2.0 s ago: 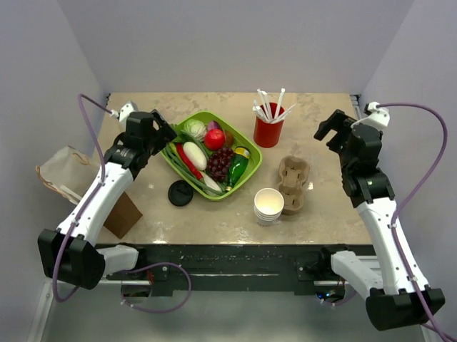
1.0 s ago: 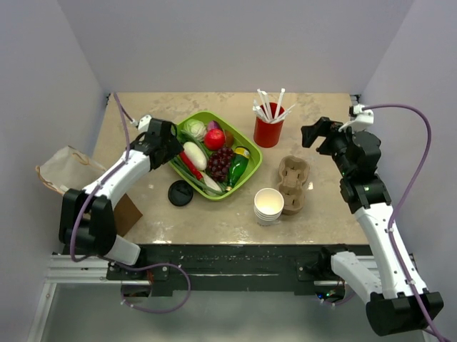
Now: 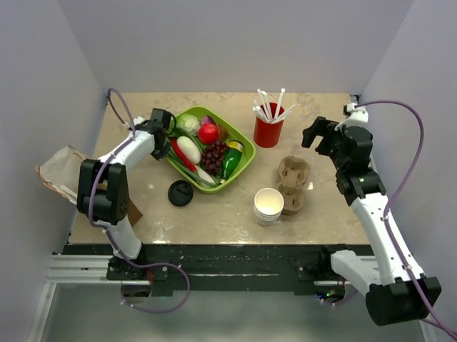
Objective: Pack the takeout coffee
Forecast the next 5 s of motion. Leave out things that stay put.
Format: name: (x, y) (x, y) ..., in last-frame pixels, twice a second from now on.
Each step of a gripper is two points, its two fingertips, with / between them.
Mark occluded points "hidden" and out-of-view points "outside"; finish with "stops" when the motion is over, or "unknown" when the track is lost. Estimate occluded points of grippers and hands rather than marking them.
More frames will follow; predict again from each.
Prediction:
green tray of produce: (205, 150) (185, 116) (189, 108) stops
white paper cup: (268, 204) (268, 204) (268, 204) (268, 204) (268, 204) (268, 204) (269, 204) (270, 199) (265, 174) (243, 145) (238, 152)
robot's left gripper: (161, 155)/(161, 154) (151, 136)/(151, 135) (168, 130)/(169, 123) (160, 124)/(173, 103) (161, 144)/(182, 132) (165, 177)/(186, 168) (166, 176)/(188, 167) (167, 175)/(189, 167) (168, 175)/(190, 166) (168, 181)/(189, 172) (175, 186)/(197, 179)
robot's right gripper: (305, 130)/(330, 136) (305, 129)/(331, 134) (305, 129)/(331, 135) (301, 129)/(327, 132) (263, 140)/(286, 134) (268, 178)/(284, 174) (277, 196)/(283, 195) (282, 193)/(282, 193) (281, 163)/(281, 162) (252, 142)/(253, 142) (244, 151)/(246, 151)

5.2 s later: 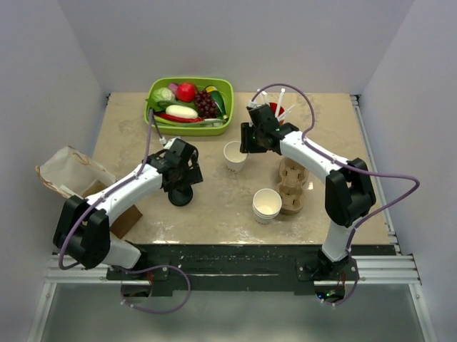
black cup lid: (180, 193) (180, 193) (180, 193) (180, 192) (179, 190) (179, 181) (205, 168) (230, 169) (245, 172) (246, 172) (246, 166)
robot's left gripper: (176, 187)/(198, 180) (183, 186)/(195, 183) (187, 183)/(191, 182) (189, 183)/(190, 183) (188, 182)/(188, 182) (190, 170)/(190, 170) (225, 164)/(225, 164) (240, 165)/(240, 165) (236, 179)/(236, 179) (237, 177)/(237, 177) (239, 147)/(233, 180)
robot's right gripper: (241, 150)/(250, 150) (256, 135)/(275, 135) (268, 136)/(288, 137) (268, 136)/(289, 137) (268, 137)/(288, 137) (243, 149)/(260, 143) (240, 161)/(250, 139) (259, 182)/(253, 153) (260, 182)/(253, 155) (253, 179)/(249, 167) (249, 172)/(248, 167)

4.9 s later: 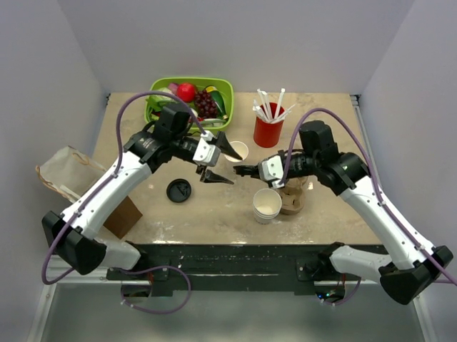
black cup lid: (246, 171) (243, 152) (238, 136) (232, 143) (216, 151) (209, 160) (209, 160) (206, 158) (200, 155) (204, 176) (205, 182)
robot's left gripper: (242, 158)/(234, 182) (195, 107)/(219, 122) (199, 138)/(221, 135) (203, 145)/(222, 140) (208, 152)/(226, 148) (198, 150)/(218, 147) (192, 159)/(204, 156) (197, 158)/(197, 158) (190, 158)/(190, 158) (195, 178)/(195, 178) (196, 183)/(196, 183)
robot's right gripper: (251, 175)/(250, 169) (235, 145)/(238, 142) (234, 132)/(238, 131) (234, 141)/(239, 142) (232, 142)/(239, 142) (241, 129)/(260, 128) (261, 131)/(285, 130) (262, 133)/(286, 130) (241, 177)/(241, 148) (217, 205)/(206, 192) (210, 196)/(208, 193)

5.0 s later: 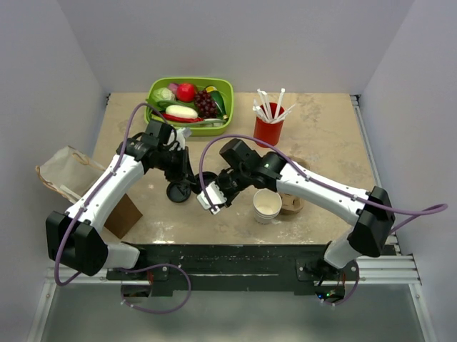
black cup lid: (205, 182) (209, 176) (220, 149) (237, 144) (242, 143) (240, 146) (236, 148) (234, 150) (234, 150) (233, 151) (231, 153)
robot's left gripper: (196, 183)/(196, 183) (187, 174)/(208, 172) (172, 128)/(193, 132) (198, 141)/(216, 142) (209, 149)/(227, 148) (212, 150)/(231, 148) (215, 151)/(233, 149) (216, 152)/(234, 149) (216, 151)/(234, 149) (219, 152)/(236, 149) (220, 152)/(233, 149)
robot's right gripper: (210, 197)/(208, 193) (206, 194)/(206, 193) (219, 150)/(219, 150) (242, 137)/(242, 138) (242, 136)/(242, 136) (241, 140)/(241, 140) (240, 139)/(241, 141) (242, 142)/(245, 146) (243, 141)/(248, 145) (240, 148)/(244, 151) (238, 146)/(243, 148)

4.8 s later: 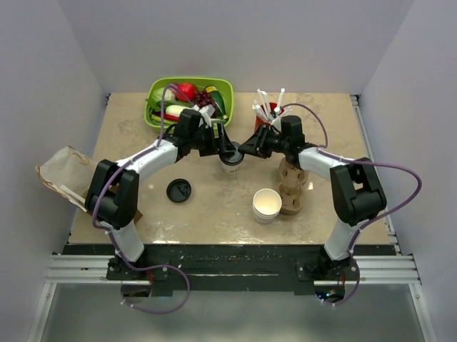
white paper cup: (231, 157) (231, 157) (231, 153) (230, 151) (230, 150) (229, 149) stops
black cup lid: (231, 153) (231, 153) (231, 150) (231, 148) (231, 147) stops
robot's left gripper: (220, 152)/(235, 149) (219, 151)/(230, 149) (219, 148)/(231, 145) (218, 148)/(232, 145) (219, 144)/(236, 144) (219, 138)/(235, 142) (222, 138)/(234, 143) (223, 141)/(230, 142) (219, 143)/(227, 142) (211, 146)/(227, 143) (215, 132)/(228, 133)
robot's right gripper: (239, 148)/(243, 151) (238, 144)/(243, 147) (237, 145)/(245, 147) (235, 145)/(240, 146) (236, 143)/(241, 144) (236, 142)/(241, 143) (236, 141)/(241, 142) (236, 141)/(243, 142) (235, 140)/(244, 141) (235, 139)/(240, 140) (235, 137)/(239, 138)

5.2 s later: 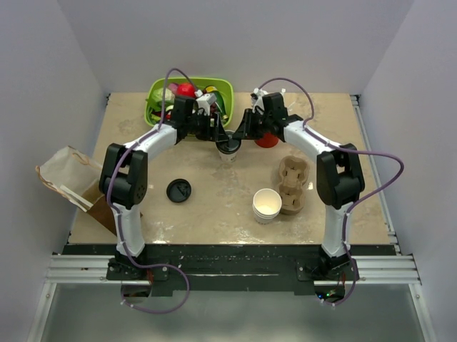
white paper cup: (228, 146) (229, 146) (230, 151) (231, 153) (232, 154) (234, 154) (235, 152) (235, 152) (237, 152) (240, 152) (242, 152)
black cup lid: (228, 143) (229, 143) (230, 148) (231, 151) (233, 152) (233, 152) (233, 151) (234, 150) (237, 151) (240, 153) (243, 154)
robot's left gripper: (217, 136)/(229, 138) (222, 136)/(227, 137) (221, 144)/(226, 143) (217, 151)/(228, 149) (215, 152)/(228, 150) (219, 152)/(230, 151) (220, 152)/(226, 151) (223, 151)/(231, 151) (227, 151)/(233, 150) (227, 152)/(235, 151) (212, 137)/(224, 135)
robot's right gripper: (235, 137)/(239, 137) (235, 137)/(241, 138) (235, 141)/(243, 142) (237, 145)/(241, 145) (238, 145)/(242, 145) (239, 143)/(242, 143) (239, 142)/(241, 143) (241, 143)/(243, 143) (244, 145)/(246, 145) (245, 146)/(248, 146) (250, 146)/(252, 147)

